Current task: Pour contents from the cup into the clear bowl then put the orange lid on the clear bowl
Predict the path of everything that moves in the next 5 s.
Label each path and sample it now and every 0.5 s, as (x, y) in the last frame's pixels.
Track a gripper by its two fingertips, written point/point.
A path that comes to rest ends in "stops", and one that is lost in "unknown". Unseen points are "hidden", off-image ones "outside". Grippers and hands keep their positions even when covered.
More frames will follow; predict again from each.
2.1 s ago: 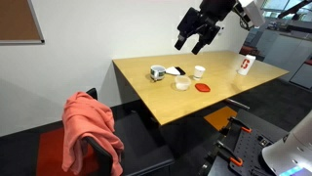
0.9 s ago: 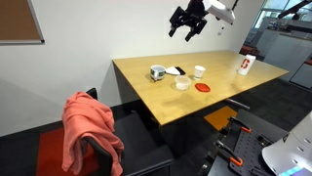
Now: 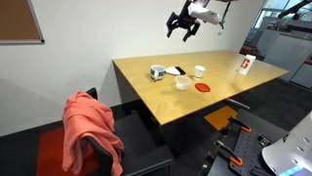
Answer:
gripper: (183, 40)/(168, 36) (179, 42)/(166, 38) (174, 52)/(162, 49) (176, 59)/(164, 57) (175, 61)/(164, 58) (173, 68)/(162, 65) (170, 72)/(160, 69) (165, 73)/(160, 71) (164, 72)/(163, 72) (166, 72)/(165, 72) (168, 67)/(166, 67)

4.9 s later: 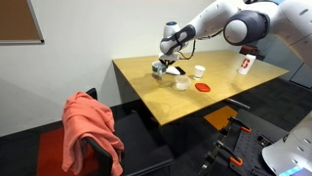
white and green mug: (159, 68) (171, 64) (182, 60) (191, 63) (196, 68) (197, 69) (198, 70) stops
gripper: (167, 68)/(166, 68) (174, 59)/(173, 59) (189, 54)/(188, 54) (202, 58)/(201, 59) (203, 62)/(202, 62) (203, 64)/(202, 64) (204, 63)/(203, 64) (206, 61)/(205, 62) (203, 63)/(202, 64) (201, 65)/(200, 65) (198, 66)/(198, 66)

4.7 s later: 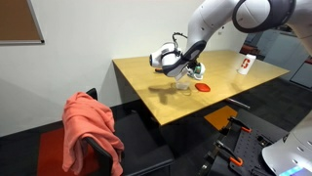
white and green mug: (197, 71) (196, 72) (196, 74) (196, 72) (195, 70) (195, 71) (195, 70) (195, 70) (194, 68) (192, 64) (188, 62)
gripper: (200, 65)/(199, 66) (198, 66)/(197, 67) (197, 69)/(196, 69) (196, 68)/(196, 68) (195, 64)/(194, 65) (193, 65)/(193, 66) (193, 65)/(193, 66) (194, 63)/(193, 63) (193, 62)/(193, 63) (193, 58)/(192, 59) (190, 55)/(190, 56)

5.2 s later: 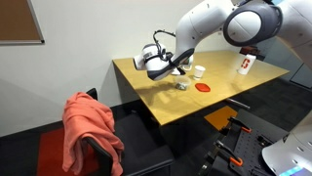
white and green mug: (186, 61) (176, 63) (168, 68) (159, 73) (155, 75) (149, 78) (146, 79) stops
gripper: (187, 55)/(187, 56) (180, 58)/(179, 58) (171, 62)/(170, 62) (164, 68)/(163, 69) (164, 71)/(163, 72) (157, 75)/(156, 75) (155, 76)/(154, 76) (154, 75)/(153, 75) (152, 76)/(151, 76) (154, 73)/(149, 73) (159, 67)/(149, 67)

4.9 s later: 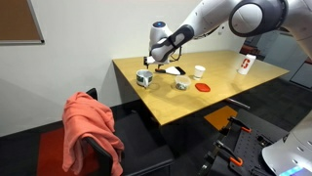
gripper: (158, 68)/(148, 68) (172, 63)/(160, 64) (190, 60)/(179, 62) (192, 60)/(181, 63) (196, 61)/(184, 63) (204, 65)/(193, 66) (207, 70)/(196, 70) (208, 73)/(198, 73) (207, 74)/(197, 74) (207, 76)/(197, 76) (207, 79)/(197, 79)

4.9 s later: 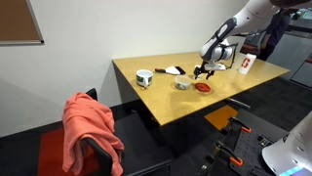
orange lid: (202, 88) (202, 88) (202, 88) (202, 88) (202, 88) (202, 88) (202, 88) (202, 87) (204, 83) (203, 78) (199, 74)
gripper: (207, 79)/(197, 79) (207, 82)/(197, 82) (204, 84)/(197, 84) (203, 85)/(197, 84) (201, 85)/(196, 84) (199, 84)/(195, 84) (198, 85)/(194, 85) (197, 85)/(196, 85) (199, 81)/(198, 81) (201, 76)/(200, 75) (192, 71)/(191, 71)

